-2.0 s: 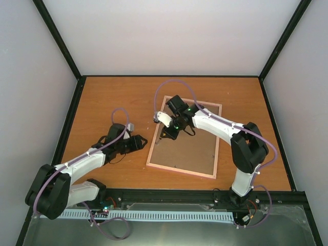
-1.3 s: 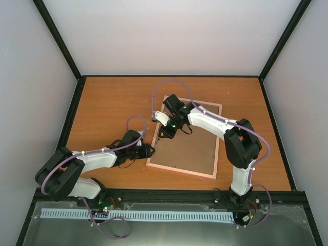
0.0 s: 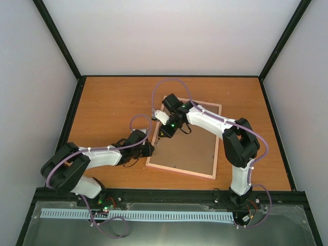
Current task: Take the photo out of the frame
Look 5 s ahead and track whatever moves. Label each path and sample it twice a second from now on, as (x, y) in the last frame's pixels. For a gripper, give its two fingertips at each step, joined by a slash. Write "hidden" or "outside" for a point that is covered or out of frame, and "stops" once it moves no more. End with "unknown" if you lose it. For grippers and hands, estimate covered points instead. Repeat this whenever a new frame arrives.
wooden picture frame: (187, 135) (187, 135) (186, 135) (185, 135) (185, 135) (184, 135) (184, 135) (184, 137) (180, 144) stops
yellow and black screwdriver: (162, 134) (162, 134) (161, 134) (160, 135) (159, 136) (160, 137) (161, 135) (174, 131) (186, 123) (181, 121) (174, 119)
robot's left gripper: (150, 149)/(154, 149) (150, 149)/(153, 149) (149, 149)/(152, 149) (149, 149)/(152, 149) (149, 149)/(152, 149) (149, 149)/(151, 149) (149, 149)/(151, 149) (148, 150)/(151, 149) (144, 160)/(147, 160) (140, 136)/(150, 134) (144, 135)/(151, 135)
robot's right gripper: (160, 136)/(161, 134) (160, 136)/(161, 134) (158, 137)/(159, 135) (156, 138)/(158, 136) (157, 139)/(158, 137) (157, 139)/(158, 137) (157, 136)/(159, 134) (174, 133)/(176, 130) (185, 124)/(187, 122) (181, 125)/(183, 123) (173, 119)/(175, 117)

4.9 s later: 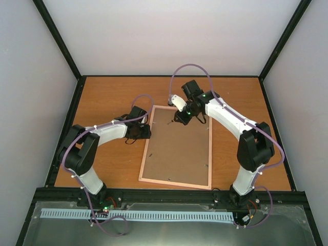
wooden picture frame: (179, 145) (179, 145) (179, 145) (179, 145) (179, 145) (179, 145) (177, 145) (177, 145) (177, 145) (177, 145) (177, 137)
yellow and black screwdriver: (176, 119) (169, 118) (162, 117) (161, 117) (161, 116) (162, 116) (172, 115) (191, 126) (193, 126) (196, 126) (197, 126)
robot's left gripper: (143, 135)/(151, 134) (147, 136)/(151, 136) (148, 136)/(151, 135) (148, 136)/(150, 135) (148, 136)/(150, 135) (148, 136)/(150, 135) (147, 135)/(149, 135) (142, 122)/(151, 122) (165, 163)/(172, 167) (153, 182)/(160, 184) (138, 173)/(148, 170)
robot's right gripper: (175, 120)/(176, 118) (165, 113)/(166, 112) (160, 119)/(161, 117) (159, 119)/(160, 117) (159, 118)/(161, 116) (160, 118)/(162, 116) (171, 116)/(172, 114) (190, 127)/(192, 125) (198, 128)/(200, 126) stops

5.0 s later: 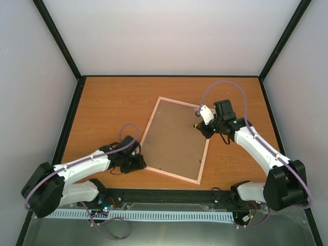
wooden picture frame: (177, 137) (176, 127) (176, 125) (176, 125) (181, 124) (182, 133) (181, 139) (181, 139) (181, 139) (190, 146) (191, 146)
yellow and black screwdriver: (197, 126) (200, 125) (200, 125) (200, 126) (200, 126) (200, 126) (200, 126) (200, 126) (200, 126) (196, 125) (181, 126)
robot's left gripper: (136, 168)/(146, 165) (127, 136)/(136, 132) (130, 149)/(138, 143) (135, 146)/(142, 141) (140, 138)/(144, 136) (135, 135)/(139, 134) (134, 127)/(141, 125) (139, 151)/(147, 150) (144, 161)/(148, 161) (147, 157)/(149, 157) (148, 156)/(151, 156)
robot's right gripper: (197, 127)/(199, 125) (201, 125)/(203, 124) (200, 126)/(202, 124) (200, 126)/(202, 125) (200, 126)/(202, 125) (200, 126)/(202, 125) (200, 126)/(202, 125) (200, 126)/(202, 125) (200, 126)/(202, 124) (200, 126)/(202, 124) (175, 127)/(176, 125)

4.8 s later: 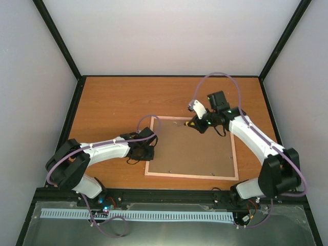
yellow and black screwdriver: (189, 124) (165, 132) (163, 134) (163, 133) (165, 131) (176, 129) (188, 127) (199, 125) (203, 122) (202, 123) (200, 125)
robot's left gripper: (148, 156)/(150, 156) (149, 155)/(151, 155) (150, 155)/(152, 155) (150, 155)/(152, 155) (151, 154)/(153, 154) (151, 153)/(153, 153) (148, 136)/(158, 137) (168, 152)/(176, 155) (174, 167)/(180, 170) (167, 170)/(175, 172) (148, 147)/(157, 146)
robot's right gripper: (188, 125)/(190, 123) (162, 133)/(163, 131) (162, 136)/(163, 134) (161, 133)/(163, 131) (162, 132)/(164, 130) (179, 120)/(180, 118) (198, 132)/(200, 130) (198, 127)/(200, 125) (204, 123)/(206, 121) (202, 124)/(204, 123) (201, 126)/(203, 125)

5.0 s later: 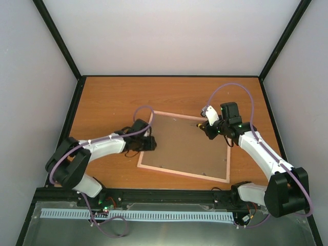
wooden picture frame: (188, 143) (177, 137) (177, 137) (177, 137) (177, 134) (178, 125) (178, 122) (178, 122) (179, 123) (177, 129) (179, 131)
robot's left gripper: (147, 145)/(156, 145) (144, 123)/(153, 122) (141, 157)/(150, 153) (141, 163)/(150, 155) (135, 151)/(142, 145) (134, 124)/(143, 120) (148, 139)/(157, 135) (153, 142)/(161, 138) (155, 140)/(160, 139) (146, 141)/(150, 140) (147, 135)/(151, 135)

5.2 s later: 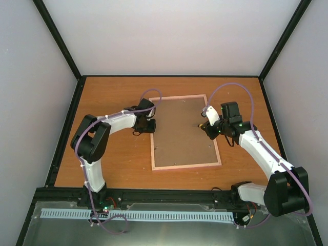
wooden picture frame: (182, 130) (178, 133) (178, 133) (182, 132) (187, 131) (189, 131) stops
yellow and black screwdriver: (201, 126) (201, 126) (201, 126) (201, 127) (196, 127) (183, 129) (170, 136) (169, 137) (168, 134) (171, 130) (181, 128)
robot's left gripper: (148, 130)/(153, 130) (141, 142)/(150, 141) (147, 164)/(155, 163) (150, 162)/(153, 162) (152, 151)/(154, 152) stops
robot's right gripper: (202, 127)/(204, 125) (202, 127)/(204, 125) (202, 127)/(204, 125) (201, 127)/(203, 126) (200, 129)/(202, 127) (180, 130)/(181, 128) (169, 137)/(170, 136) (167, 138)/(169, 136) (167, 135)/(169, 133) (172, 130)/(174, 128) (183, 129)/(185, 127)

